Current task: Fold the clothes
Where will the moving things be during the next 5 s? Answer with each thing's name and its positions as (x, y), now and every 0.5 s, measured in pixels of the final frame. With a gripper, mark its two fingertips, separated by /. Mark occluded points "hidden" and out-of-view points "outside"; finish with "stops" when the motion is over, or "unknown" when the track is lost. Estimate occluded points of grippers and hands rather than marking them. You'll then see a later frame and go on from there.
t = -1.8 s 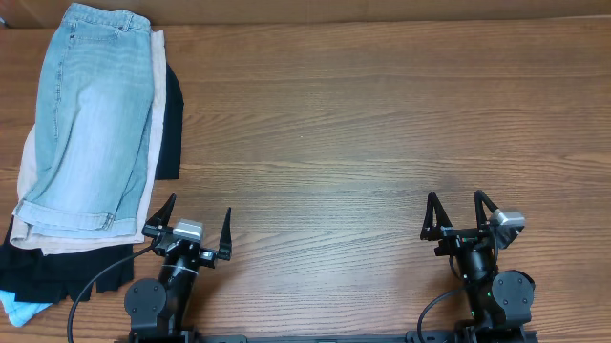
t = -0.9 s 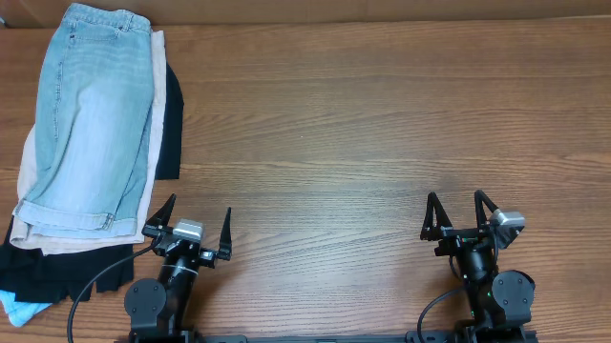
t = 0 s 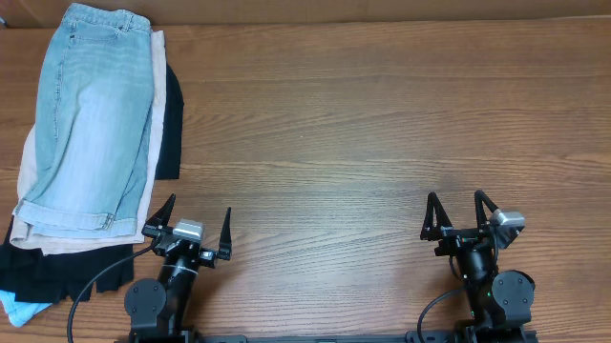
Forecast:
light blue denim shorts: (91, 126) (91, 126) (91, 126) (91, 126) (91, 126) (91, 126) (91, 126) (91, 126) (94, 121) (155, 128) (292, 160)
robot's left gripper: (176, 197)/(227, 208) (176, 193)/(228, 206) (164, 181)/(222, 198) (163, 142)/(218, 161) (180, 122)/(226, 136) (158, 109)/(206, 114) (127, 110)/(173, 112) (124, 121)/(152, 122) (135, 121)/(135, 121) (194, 85)/(194, 85) (348, 93)/(350, 94)
robot's right gripper: (432, 194)/(476, 193) (429, 193)/(474, 186) (432, 186)/(484, 170) (411, 135)/(457, 123) (363, 100)/(390, 90) (346, 114)/(376, 120) (309, 128)/(349, 129) (315, 130)/(350, 131) (322, 129)/(349, 130) (396, 109)/(423, 116) (468, 123)/(498, 138)

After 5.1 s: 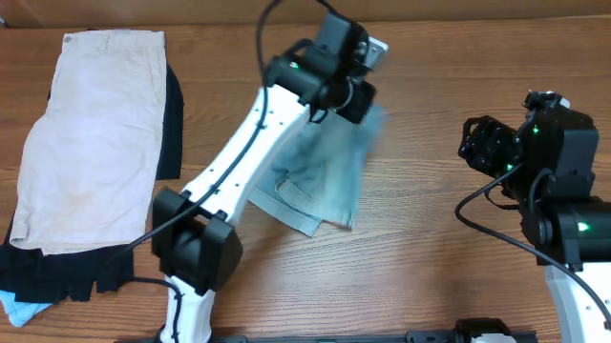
light blue denim shorts: (318, 166) (330, 152) (330, 152) (330, 152) (330, 152) (331, 150) (331, 149) (332, 147) (354, 156) (371, 159) (376, 156)
robot's left gripper: (356, 93)/(370, 101) (277, 45)/(321, 55) (216, 51)/(260, 51) (220, 63)/(262, 63) (226, 87)/(266, 86) (276, 76)/(310, 82) (304, 79)/(311, 81) (319, 61)/(319, 62) (404, 65)/(405, 65) (473, 113)/(507, 140) (321, 79)/(363, 89)
robot's right gripper: (466, 124)/(497, 139) (409, 126)/(446, 135) (323, 129)/(361, 129) (297, 145)/(330, 142) (312, 147)/(343, 150) (363, 95)/(395, 105) (384, 95)/(415, 106) (390, 92)/(421, 105) (478, 61)/(509, 83) (598, 76)/outside (533, 80)/(561, 113)

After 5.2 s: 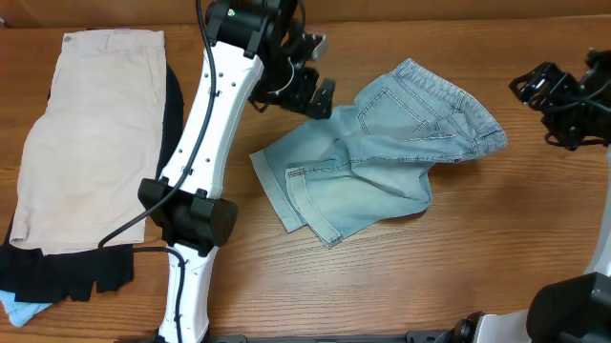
light blue denim shorts: (376, 156) (376, 156) (376, 156) (376, 156) (375, 156) (359, 131) (339, 101) (356, 85) (368, 74) (358, 17) (363, 38)
robot's left gripper: (286, 103)/(329, 115) (272, 152)/(309, 166) (299, 171)/(312, 178) (304, 178)/(305, 179) (301, 175)/(302, 175) (264, 118)/(265, 118) (233, 24)/(234, 24) (175, 8)/(176, 8) outside outside outside
robot's right gripper: (509, 86)/(542, 119) (489, 94)/(524, 123) (490, 99)/(523, 126) (460, 135)/(489, 158) (465, 135)/(488, 156) (487, 132)/(487, 133) (502, 91)/(503, 92) (527, 80)/(528, 81) (542, 44)/(543, 44) outside (512, 15)/(513, 16)

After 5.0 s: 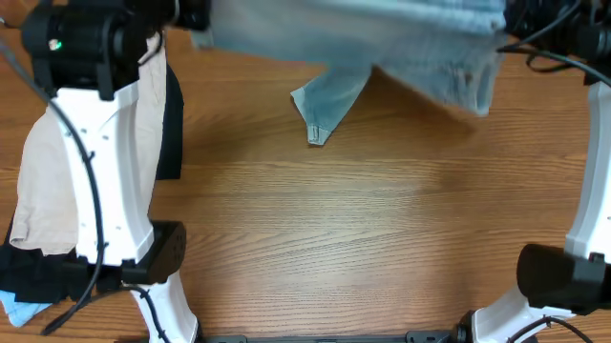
light blue denim shorts: (363, 38) (388, 111) (409, 142) (420, 157) (423, 159) (425, 162) (427, 163) (427, 163) (427, 163) (427, 163) (400, 159)
robot's left gripper: outside (285, 96)/(286, 97) (305, 171)/(306, 171) (288, 185)/(326, 205) (285, 62)/(327, 80) (296, 82)/(331, 99) (305, 85)/(331, 98) (312, 77)/(333, 88) (316, 83)/(326, 88) (319, 91)/(319, 91) (275, 53)/(275, 53)
robot's right gripper: (512, 15)/(513, 16) (524, 106)/(525, 107) (532, 149)/(533, 150) (517, 182)/(525, 188) (542, 132)/(566, 150) (547, 99)/(593, 129) (548, 96)/(594, 125) (554, 84)/(600, 112) (555, 78)/(600, 106) (555, 77)/(600, 105) (537, 85)/(579, 112)

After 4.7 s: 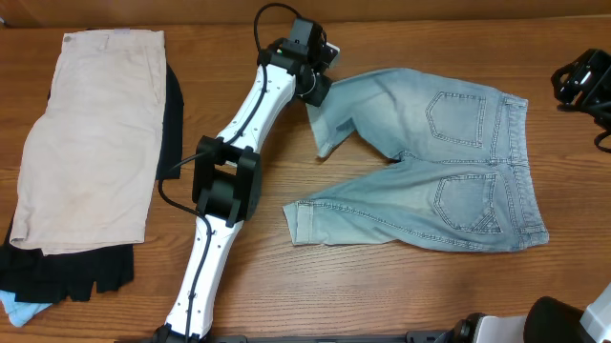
light blue denim shorts: (427, 163) (382, 157) (373, 155) (373, 155) (373, 155) (373, 155) (370, 153) (361, 148) (348, 141) (341, 137) (341, 137)
robot's left gripper: (314, 89)/(314, 89) (234, 25)/(265, 34) (241, 55)/(284, 62) (215, 29)/(269, 37) (221, 132)/(271, 141) (242, 201)/(281, 207) (259, 210)/(289, 218) (285, 216)/(285, 216) (232, 159)/(239, 160) (212, 155)/(256, 163) (227, 153)/(253, 157)
robot's right gripper: (555, 77)/(599, 105) (514, 89)/(554, 113) (488, 110)/(527, 134) (490, 130)/(531, 156) (458, 152)/(501, 170) (407, 171)/(448, 183) (408, 166)/(451, 178) (408, 160)/(450, 172) (406, 151)/(447, 163) (403, 144)/(444, 156) (407, 141)/(449, 152)

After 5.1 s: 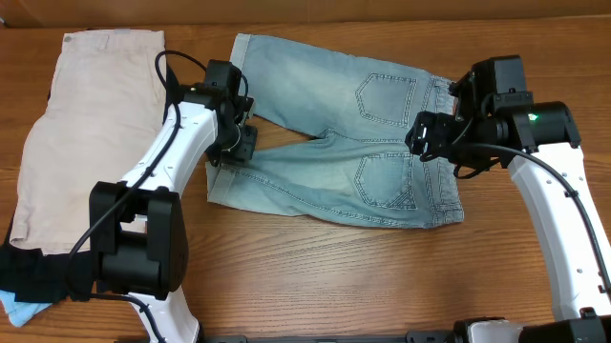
robot's left gripper: (237, 152)/(244, 153) (237, 175)/(237, 175) (236, 188)/(237, 188) (239, 160)/(240, 160) (233, 199)/(233, 199) (244, 224)/(245, 224) (235, 248)/(235, 248) (209, 194)/(233, 193) (193, 161)/(244, 159) (188, 187)/(241, 170) (208, 226)/(239, 206)
robot's right gripper: (407, 140)/(450, 151) (407, 139)/(450, 150) (408, 139)/(450, 150) (408, 140)/(450, 151) (408, 139)/(450, 150) (408, 139)/(451, 150) (408, 157)/(452, 171) (416, 183)/(459, 209) (433, 189)/(474, 222) (426, 211)/(461, 246) (424, 212)/(458, 248)

